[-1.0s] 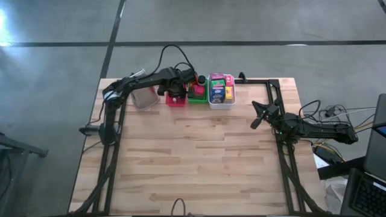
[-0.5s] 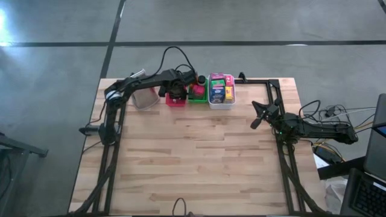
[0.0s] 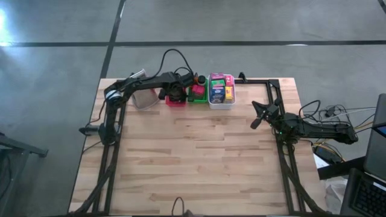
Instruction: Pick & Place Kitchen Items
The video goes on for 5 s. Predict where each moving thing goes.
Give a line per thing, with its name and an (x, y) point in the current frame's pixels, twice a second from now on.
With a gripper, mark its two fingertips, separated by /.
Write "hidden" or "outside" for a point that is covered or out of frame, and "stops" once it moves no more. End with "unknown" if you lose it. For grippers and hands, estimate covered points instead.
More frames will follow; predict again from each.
robot's left gripper: (180, 99)/(183, 100) (180, 99)/(183, 100) (180, 100)/(183, 100) (180, 100)/(183, 100) (180, 100)/(184, 100) (180, 99)/(184, 99) (179, 92)/(184, 93) (177, 95)/(177, 95) (161, 91)/(161, 91) (151, 97)/(151, 97) (147, 115)/(147, 115)

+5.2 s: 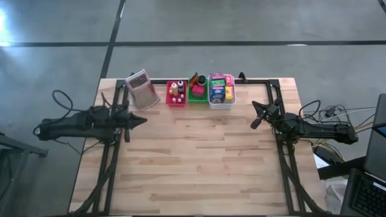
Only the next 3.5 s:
robot's left gripper: (148, 120)/(148, 120) (148, 127)/(148, 128) stops
robot's right gripper: (253, 102)/(253, 102) (253, 102)/(253, 102) (253, 102)/(253, 102) (253, 102)/(253, 102) (252, 102)/(252, 102) (246, 114)/(246, 114) stops

